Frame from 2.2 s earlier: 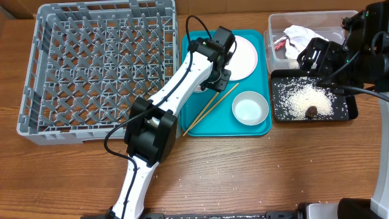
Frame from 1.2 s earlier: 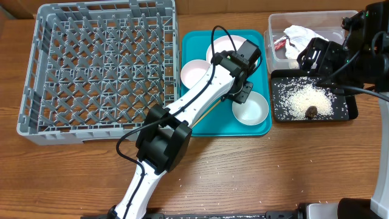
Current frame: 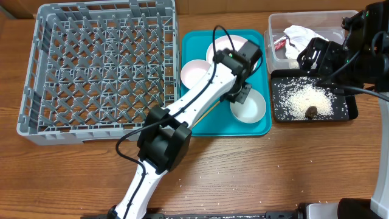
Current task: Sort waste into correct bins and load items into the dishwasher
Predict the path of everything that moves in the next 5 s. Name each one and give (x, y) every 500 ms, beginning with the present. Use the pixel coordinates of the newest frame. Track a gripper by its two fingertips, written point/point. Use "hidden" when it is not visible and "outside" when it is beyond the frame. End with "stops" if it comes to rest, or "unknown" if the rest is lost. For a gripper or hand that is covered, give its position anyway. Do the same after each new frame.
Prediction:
white bowl: (248, 106) (203, 79) (159, 51) (134, 33) (139, 29) (144, 24) (142, 22) (144, 24) (156, 37) (160, 38) (160, 38)
robot's left gripper: (233, 98)/(233, 98) (148, 25)/(148, 25) (120, 30)/(120, 30) (128, 43)/(128, 43) (131, 38)/(131, 38) (138, 27)/(138, 27) (135, 22)/(135, 22) (141, 23)/(141, 24) (155, 22)/(166, 30) (162, 19)/(180, 33) (199, 58)/(216, 72)

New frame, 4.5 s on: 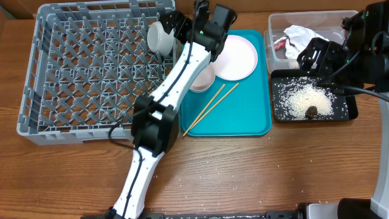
pink bowl: (198, 75) (198, 75) (199, 77) (202, 77) (198, 58) (136, 46) (138, 59) (146, 69) (151, 76) (156, 83) (156, 83)
robot's left gripper: (162, 19)/(180, 33) (199, 58)/(216, 72) (186, 52)/(198, 66) (193, 72)/(193, 73) (186, 56)/(187, 56) (113, 55)/(113, 55) (128, 59)/(128, 59) (135, 63)/(135, 63) (136, 74)/(144, 78) (153, 71)/(176, 81) (204, 47)/(226, 49)

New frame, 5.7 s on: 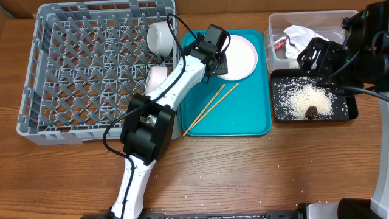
pink plate: (232, 58) (232, 58) (225, 66) (222, 63) (221, 57) hidden hidden (120, 17) (125, 20) (128, 23) (128, 23)
robot's left gripper: (204, 69)/(221, 66) (205, 72)/(214, 70) (195, 74)/(201, 72) (196, 69)/(196, 69) (187, 29)/(187, 29) outside (96, 3)/(96, 3) (102, 16)/(115, 18) (108, 9)/(132, 13) (198, 64)/(217, 75) (206, 93)/(219, 104)

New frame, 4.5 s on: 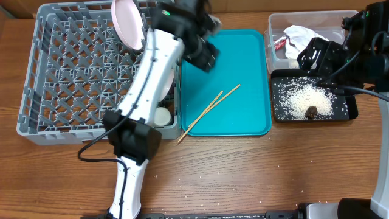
wooden chopstick: (214, 106) (214, 106) (213, 104) (212, 103) (212, 103) (213, 99) (216, 90) (173, 80) (140, 78) (142, 85) (143, 87)
robot's left gripper: (194, 59)/(214, 69) (206, 94)/(219, 104) (205, 87)/(220, 99) (204, 87)/(223, 95) (217, 80)/(229, 89) (226, 89)/(232, 94) (228, 90)/(229, 90) (168, 39)/(168, 39) (127, 55)/(127, 55) (122, 64)/(128, 64) (150, 53)/(163, 56)

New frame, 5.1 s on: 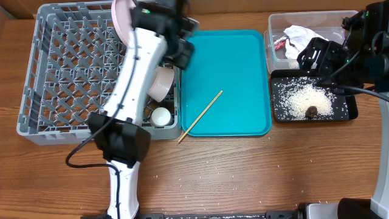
wooden chopstick: (200, 117) (200, 117) (200, 117) (167, 91) (134, 66) (131, 75) hidden hidden hidden hidden hidden
robot's left gripper: (176, 60)/(190, 66) (195, 95)/(207, 103) (202, 113)/(210, 119) (208, 102)/(208, 102) (133, 47)/(133, 47) (130, 68)/(131, 68) (125, 69)/(138, 67) (112, 44)/(129, 41) (129, 65)/(141, 65) (127, 103)/(162, 106) (145, 109)/(176, 120)

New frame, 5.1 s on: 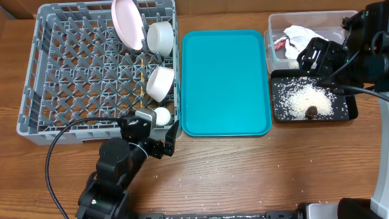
robot's left gripper: (145, 111)/(176, 122) (143, 111)/(174, 123) (114, 123)/(148, 127) (111, 129)/(144, 130) stops
robot's right gripper: (299, 59)/(332, 72) (299, 59)/(332, 72) (299, 59)/(332, 72) (299, 59)/(332, 72) (299, 59)/(332, 72) (299, 60)/(332, 73) (297, 50)/(336, 54) (288, 91)/(323, 90) (284, 119)/(316, 116) (280, 126)/(310, 123) (277, 127)/(307, 124)

